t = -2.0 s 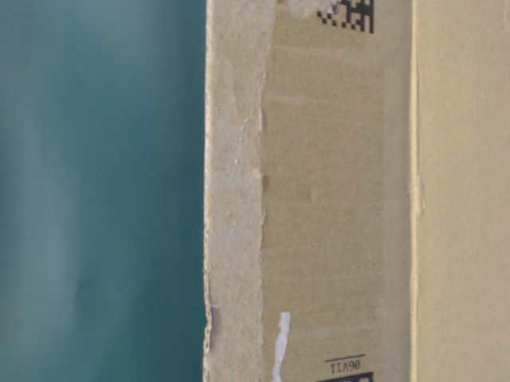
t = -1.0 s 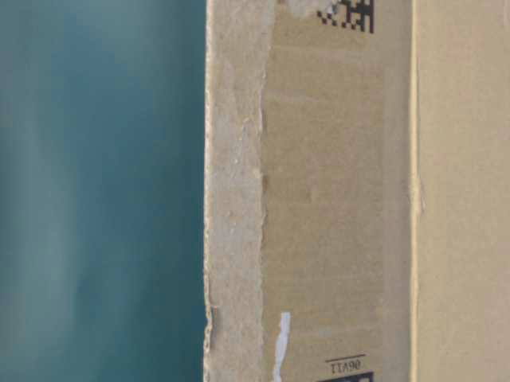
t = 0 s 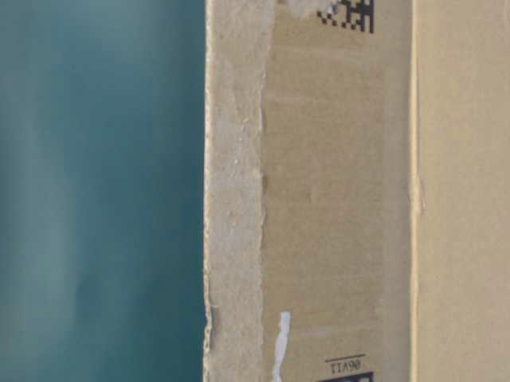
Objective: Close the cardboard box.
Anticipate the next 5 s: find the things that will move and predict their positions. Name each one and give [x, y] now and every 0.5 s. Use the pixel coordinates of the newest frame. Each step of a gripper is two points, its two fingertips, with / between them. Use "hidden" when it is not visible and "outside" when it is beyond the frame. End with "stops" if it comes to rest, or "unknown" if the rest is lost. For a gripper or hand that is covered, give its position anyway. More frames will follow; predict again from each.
cardboard box: [375, 191] [375, 191] [375, 191] [375, 191] [375, 191] [375, 191] [375, 191] [375, 191] [375, 191] [377, 191] [387, 192]
left gripper: outside outside outside [294, 262]/[288, 258] [298, 189]/[292, 186] [310, 178]/[304, 175] [323, 166]/[316, 163] [329, 167]/[323, 164] stops
right gripper: outside outside outside outside outside outside [279, 68]/[273, 72] outside outside outside [314, 46]/[305, 52]

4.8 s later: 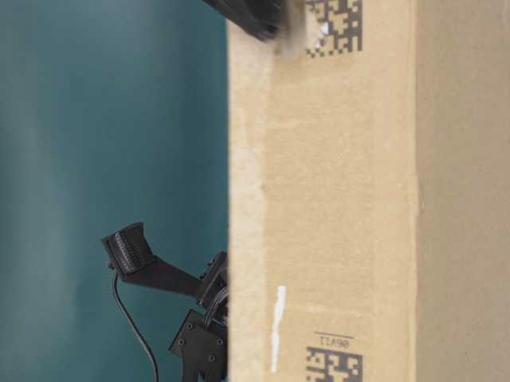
cardboard box: [381, 191] [397, 193] [393, 193] [389, 193] [386, 193] [381, 193] [409, 193] [416, 193] stops
left gripper: [331, 168]/[325, 165] [331, 168]/[325, 165] [293, 181]/[287, 178] [255, 194]/[250, 190] [254, 204]/[250, 201] [248, 197]/[244, 193] [310, 211]/[305, 206] [332, 218]/[327, 212] [338, 225]/[333, 218] [341, 240]/[335, 233] [330, 278]/[321, 271]
right gripper: [276, 33]/[267, 39] [376, 66]/[365, 72] [375, 68]/[364, 73] [374, 69]/[362, 75] [374, 70]/[362, 76] [374, 70]/[362, 76] [373, 71]/[361, 77] [357, 83]/[346, 89] [343, 94]/[332, 99] [347, 88]/[337, 94] [348, 86]/[338, 92]

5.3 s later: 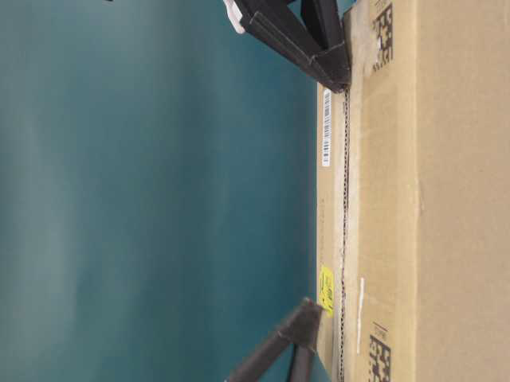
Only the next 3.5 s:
left gripper: [320, 307]/[308, 300] [342, 322]/[331, 317] stops

